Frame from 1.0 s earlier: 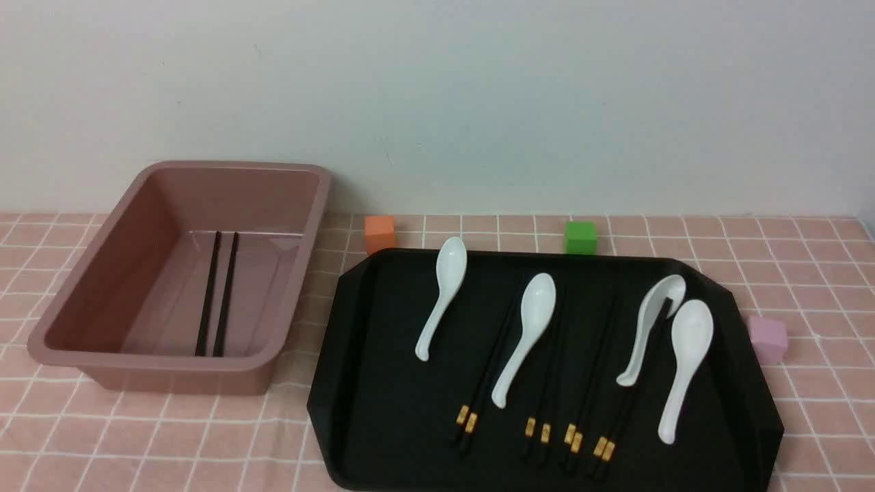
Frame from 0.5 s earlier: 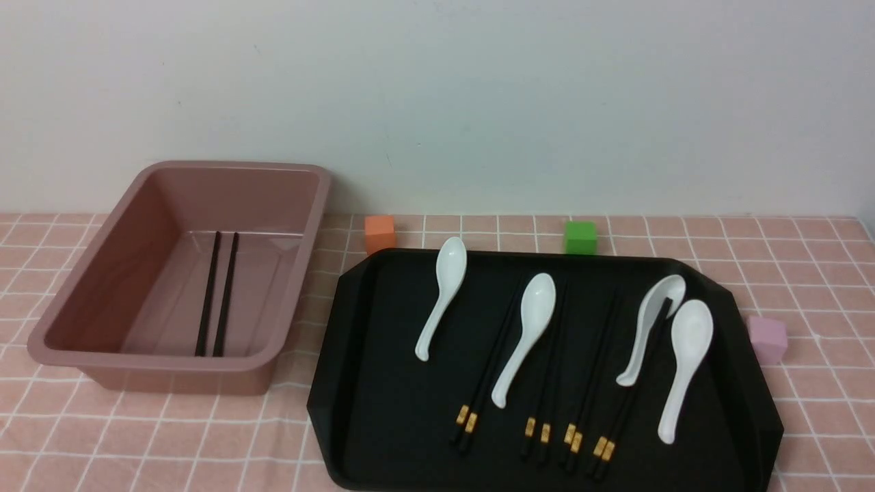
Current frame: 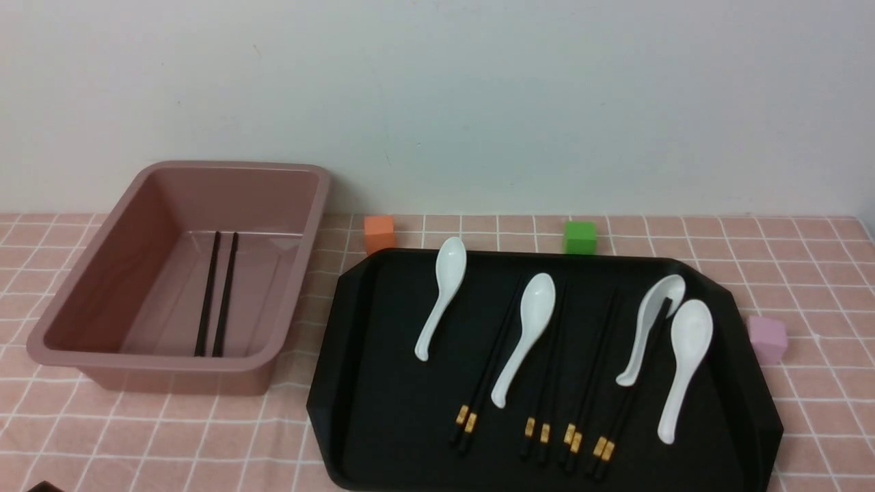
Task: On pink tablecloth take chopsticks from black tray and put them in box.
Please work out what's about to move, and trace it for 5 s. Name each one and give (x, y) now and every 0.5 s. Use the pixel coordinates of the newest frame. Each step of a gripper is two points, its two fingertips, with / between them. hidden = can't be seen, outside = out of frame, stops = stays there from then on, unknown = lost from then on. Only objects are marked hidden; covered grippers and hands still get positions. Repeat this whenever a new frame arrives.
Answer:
black chopstick pair with gold bands: (489, 368) (489, 368) (489, 368) (489, 368) (489, 368) (489, 365) (490, 327) (467, 255) (325, 245) (211, 243) (204, 266)
white soup spoon: (528, 335) (528, 335) (528, 335) (528, 335) (528, 335) (539, 335) (556, 339) stops
robot's left gripper: outside outside (259, 436)/(259, 436) (464, 442)/(464, 442) (460, 403)/(496, 423) (462, 412)/(489, 427) (451, 410)/(465, 416) (389, 311)/(406, 317) (177, 296)/(193, 299) (160, 295)/(174, 302) (134, 285)/(181, 296)

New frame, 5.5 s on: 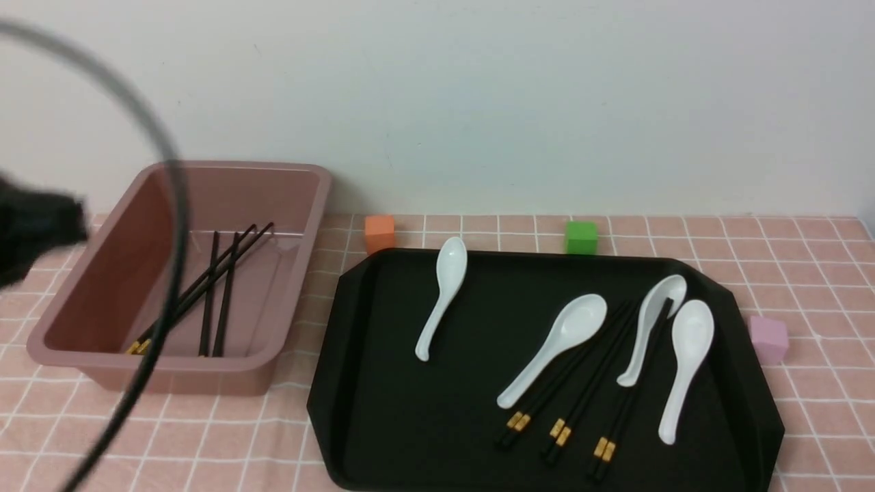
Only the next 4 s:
robot's left gripper: (71, 217)/(71, 217) (28, 395)/(28, 395) (45, 436)/(45, 436) outside stops

